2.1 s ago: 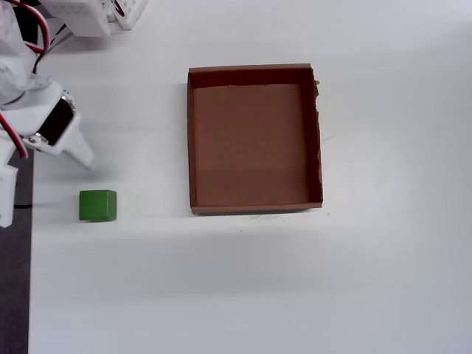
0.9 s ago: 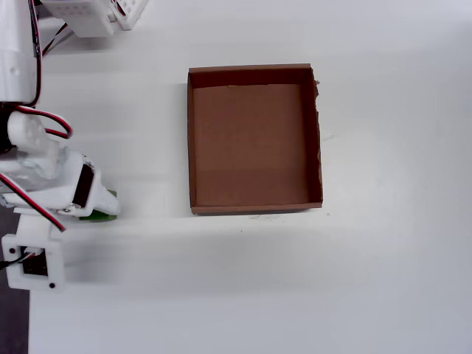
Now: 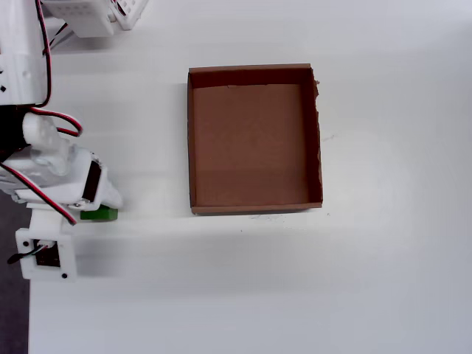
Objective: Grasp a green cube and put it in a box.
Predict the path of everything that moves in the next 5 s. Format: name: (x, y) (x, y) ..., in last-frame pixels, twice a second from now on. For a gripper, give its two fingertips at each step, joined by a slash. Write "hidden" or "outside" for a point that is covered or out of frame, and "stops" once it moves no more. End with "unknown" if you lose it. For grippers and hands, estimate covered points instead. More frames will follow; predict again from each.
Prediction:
green cube: (99, 205) (99, 205) (97, 207) (106, 195) (150, 164) (228, 125) (244, 135) (252, 142) stops
white gripper: (121, 206)/(72, 199) (120, 209)/(74, 202) (118, 209)/(80, 204) (127, 197)/(89, 191) (171, 162)/(132, 162) (247, 119)/(210, 129) (263, 130)/(227, 138) (248, 134)/(213, 139) (195, 126)/(161, 123) (142, 118)/(108, 106) (111, 113)/(78, 97)

